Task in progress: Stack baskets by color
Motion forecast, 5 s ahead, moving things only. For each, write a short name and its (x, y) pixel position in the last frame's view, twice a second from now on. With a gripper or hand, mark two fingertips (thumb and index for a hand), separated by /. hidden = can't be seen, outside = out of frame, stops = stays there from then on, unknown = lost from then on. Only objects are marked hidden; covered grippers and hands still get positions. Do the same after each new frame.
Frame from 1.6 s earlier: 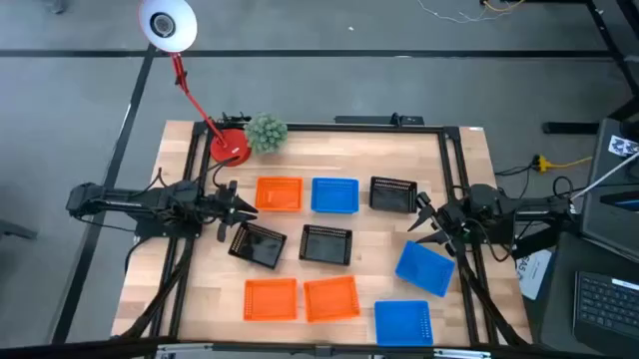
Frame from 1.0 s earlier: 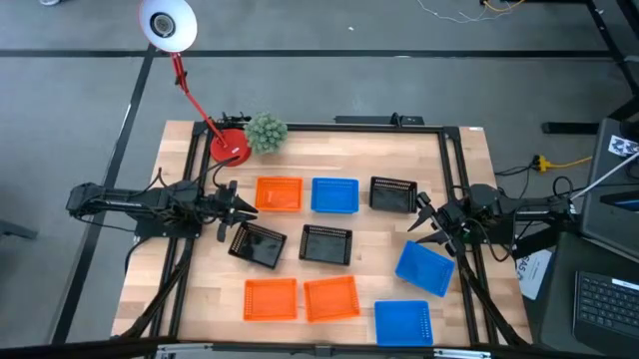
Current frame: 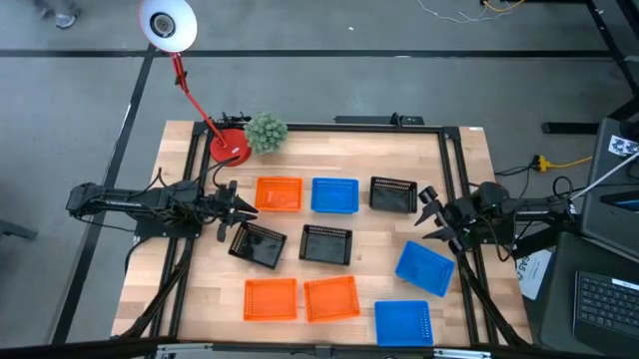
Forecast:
blue basket: (424, 268) (424, 268) (424, 268) (424, 268) (424, 268) (424, 268) (424, 268) (424, 268) (401, 243) (378, 218) (357, 194)
robot's left gripper: (258, 212)/(258, 217) (259, 204)/(259, 209) (255, 182)/(257, 187) stops
robot's right gripper: (423, 236)/(416, 225) (424, 204)/(420, 192) (407, 185)/(409, 175) (401, 192)/(406, 183) (414, 235)/(419, 227) (429, 257)/(435, 248) (430, 257)/(436, 249) (429, 260)/(435, 252) (427, 258)/(430, 254) (391, 236)/(391, 236) (345, 170)/(345, 170)

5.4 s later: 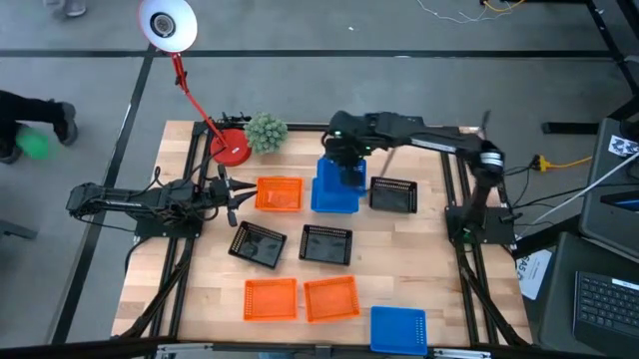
blue basket: (341, 177) (338, 188) (337, 190) (333, 195) stops
blue basket: (398, 330) (398, 330) (398, 330) (398, 330) (398, 330) (398, 330) (398, 331) (402, 330) (392, 294) (348, 212) (335, 181)
green cube: (33, 143) (62, 175) (62, 175) (57, 171) (30, 153) hidden hidden hidden hidden hidden hidden
human hand: outside outside (89, 122)/(99, 120) (87, 127)/(98, 125) (44, 143)/(54, 152) outside outside outside outside outside outside
robot's right gripper: (338, 163)/(338, 163) (333, 178)/(333, 178) (336, 179)/(336, 178) (337, 182)/(337, 176) (372, 229)/(374, 224) (411, 289)/(414, 283) (405, 316)/(406, 309) (410, 316)/(410, 314) (414, 260)/(414, 259) (353, 164)/(353, 164) (344, 173)/(344, 173)

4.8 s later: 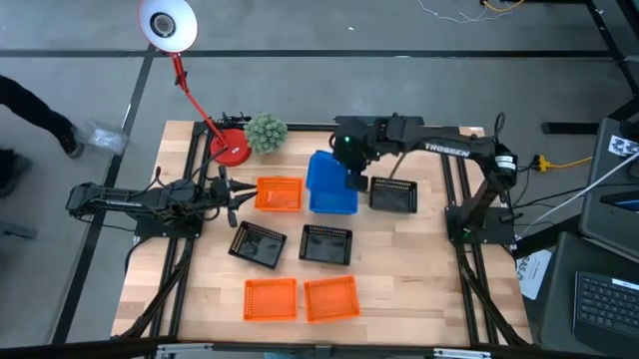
blue basket: (333, 175) (336, 191) (338, 193) (337, 194) stops
clear plastic container: (102, 138) (102, 138) (102, 138) (56, 113) (21, 81) (20, 38) hidden hidden hidden hidden hidden
human hand: outside outside (117, 135)/(128, 139) (71, 109)/(83, 115) (30, 78)/(42, 85) (8, 42)/(18, 46) outside outside outside outside (40, 40)/(40, 37)
robot's left gripper: (257, 187)/(258, 192) (257, 187)/(258, 192) (257, 187)/(258, 192) (257, 188)/(258, 193) (257, 188)/(258, 193) (257, 188)/(258, 193) (257, 189)/(258, 194) (257, 189)/(258, 194) (257, 189)/(258, 194) (258, 186)/(258, 191) (239, 218)/(239, 223)
robot's right gripper: (345, 166)/(345, 166) (345, 181)/(345, 181) (352, 180)/(352, 179) (348, 181)/(348, 177) (343, 183)/(343, 172) (339, 166)/(340, 157) (339, 175)/(339, 166) (362, 180)/(364, 171) (382, 235)/(382, 225) (397, 258)/(399, 249) (399, 276)/(399, 267)

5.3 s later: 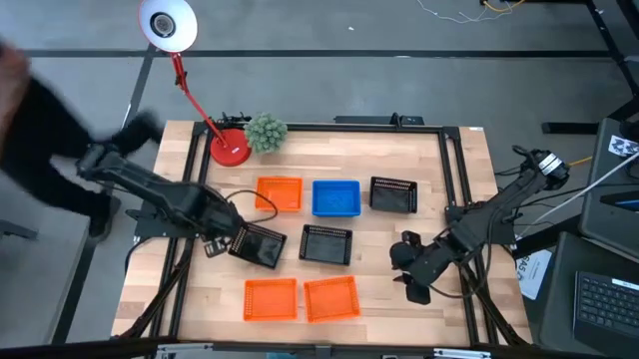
black basket: (258, 244) (265, 246) (286, 257) (284, 257) stops
black basket: (326, 244) (327, 245) (334, 245) (334, 245) (334, 245) (335, 245) (341, 243) (368, 227) (407, 191) (400, 184) (396, 190)
robot's left gripper: (216, 231)/(217, 234) (254, 241)/(256, 244) (281, 239)/(282, 243) (251, 236)/(251, 240) (249, 232)/(250, 236) (250, 230)/(251, 234) (252, 227)/(252, 231) (253, 226)/(254, 230) (255, 224)/(255, 228) stops
robot's right gripper: (394, 280)/(394, 270) (392, 283)/(391, 272) (392, 282)/(391, 272) (371, 264)/(370, 253) (351, 264)/(349, 254) (347, 265)/(346, 255) (349, 262)/(349, 262) (383, 246)/(383, 246) (421, 210)/(421, 210) (409, 205)/(409, 205) (406, 208)/(406, 206)

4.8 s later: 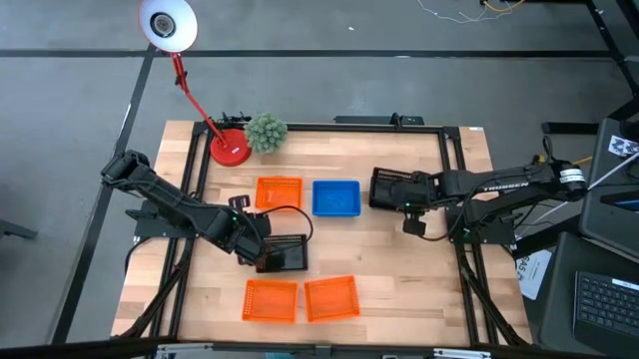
black basket: (282, 253) (282, 253) (282, 253) (326, 248) (356, 245) (362, 243) (367, 237) (371, 231) (397, 193) (397, 192) (394, 197)
robot's left gripper: (257, 223)/(257, 227) (258, 222)/(259, 226) (259, 242)/(259, 246) (256, 250)/(256, 254) (280, 245)/(279, 248) (250, 229)/(250, 232) (242, 224)/(243, 227) stops
robot's right gripper: (406, 206)/(406, 206) (405, 210)/(407, 202) (396, 243)/(397, 234) (405, 262)/(405, 253) (396, 255)/(396, 245) (383, 261)/(380, 251) (379, 258)/(377, 248) (378, 253)/(378, 252) (411, 202)/(411, 202) (406, 206)/(406, 206) (402, 214)/(402, 214)

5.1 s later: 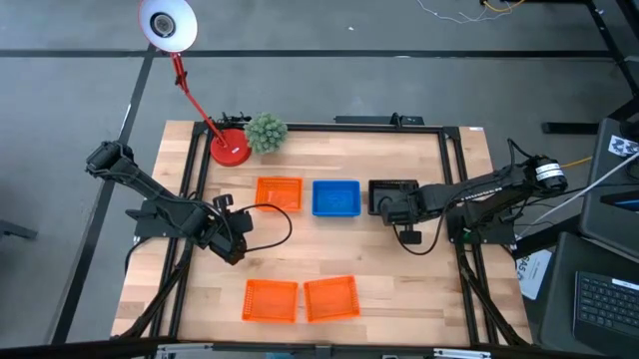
orange basket: (271, 301) (271, 301) (271, 301) (271, 301) (271, 301) (271, 301) (271, 301) (271, 301) (270, 295) (269, 258) (268, 221)
robot's left gripper: (245, 223)/(246, 227) (245, 223)/(246, 227) (246, 224)/(246, 227) (272, 238)/(272, 241) (275, 275)/(274, 278) (276, 279)/(275, 283) (275, 278)/(274, 287) (274, 279)/(273, 287) (272, 279)/(271, 286) (256, 255)/(256, 255) (265, 206)/(265, 206)
robot's right gripper: (402, 214)/(402, 214) (403, 216)/(403, 213) (400, 223)/(400, 216) (410, 260)/(411, 255) (418, 271)/(419, 264) (417, 271)/(417, 264) (416, 272)/(417, 265) (414, 270)/(415, 263) stops

